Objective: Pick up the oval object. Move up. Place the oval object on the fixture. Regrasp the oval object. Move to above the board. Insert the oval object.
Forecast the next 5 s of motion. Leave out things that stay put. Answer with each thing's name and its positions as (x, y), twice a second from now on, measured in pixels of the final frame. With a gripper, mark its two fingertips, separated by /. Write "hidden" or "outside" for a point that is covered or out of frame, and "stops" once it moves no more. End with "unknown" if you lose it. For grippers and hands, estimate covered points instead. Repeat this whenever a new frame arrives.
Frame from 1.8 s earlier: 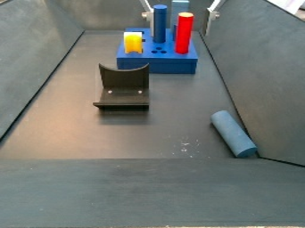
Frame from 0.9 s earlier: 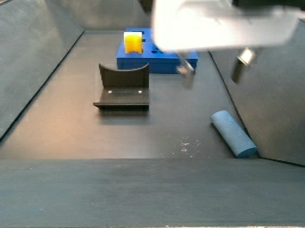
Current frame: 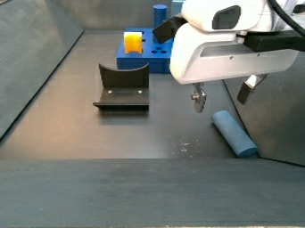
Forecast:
light blue oval peg: (234, 134) (234, 134) (234, 134) (234, 134) (234, 134) (234, 134) (221, 135) (208, 134) (200, 131) (201, 131) (203, 117)
gripper: (200, 109)/(238, 102) (198, 113)/(233, 105) (216, 131)/(253, 122) (213, 148)/(252, 137) (215, 147)/(252, 136) (218, 147)/(253, 136) (196, 150)/(232, 140) (194, 148)/(210, 144) (193, 144)/(210, 140) (193, 144)/(210, 140) (194, 130)/(212, 127)

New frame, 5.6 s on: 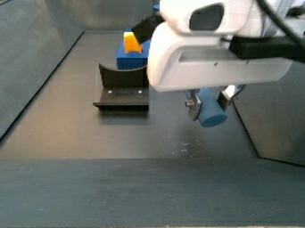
light blue oval peg: (205, 101) (207, 88) (213, 67) (202, 35) (182, 12) (166, 12) (150, 11) (141, 23) (132, 35) (122, 47) hidden
gripper: (196, 117)/(214, 114) (199, 103)/(219, 101) (204, 85)/(226, 83) (194, 49)/(217, 49) (167, 21)/(188, 22) (151, 19)/(171, 21) (138, 26)/(158, 27) (127, 29)/(147, 29) (114, 29)/(134, 28) (115, 53)/(133, 53) (115, 77)/(131, 77)

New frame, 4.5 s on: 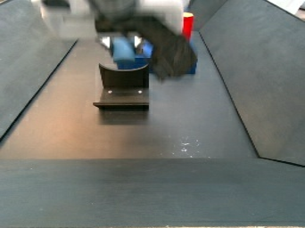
light blue oval peg: (122, 47) hidden hidden (124, 81) stops
gripper: (115, 53)/(133, 53) (115, 77)/(131, 77) (109, 92)/(137, 91) (102, 77)/(138, 76) (97, 55)/(137, 54) (97, 29)/(137, 26) (100, 7)/(139, 3) (100, 10)/(140, 5) (99, 10)/(140, 6) (99, 8)/(141, 6) (99, 6)/(142, 4)

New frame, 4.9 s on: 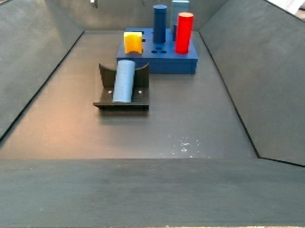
light blue oval peg: (124, 81) (124, 81) (124, 81) (124, 81) (123, 73) (121, 54) (120, 42) hidden hidden hidden hidden
gripper: (99, 6)/(142, 4) (102, 19)/(143, 15) (107, 51)/(144, 47) (109, 72)/(143, 69) (117, 74)/(132, 73) (114, 51)/(131, 50) (110, 21)/(130, 22) outside outside outside outside

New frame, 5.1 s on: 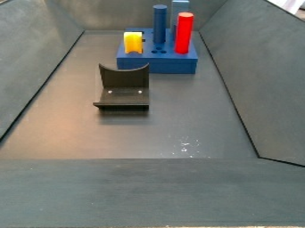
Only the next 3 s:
light blue oval peg: hidden hidden hidden hidden (153, 5) (159, 14) (159, 19)
gripper: outside outside outside outside outside (153, 9)/(164, 8) (153, 22)/(164, 22)

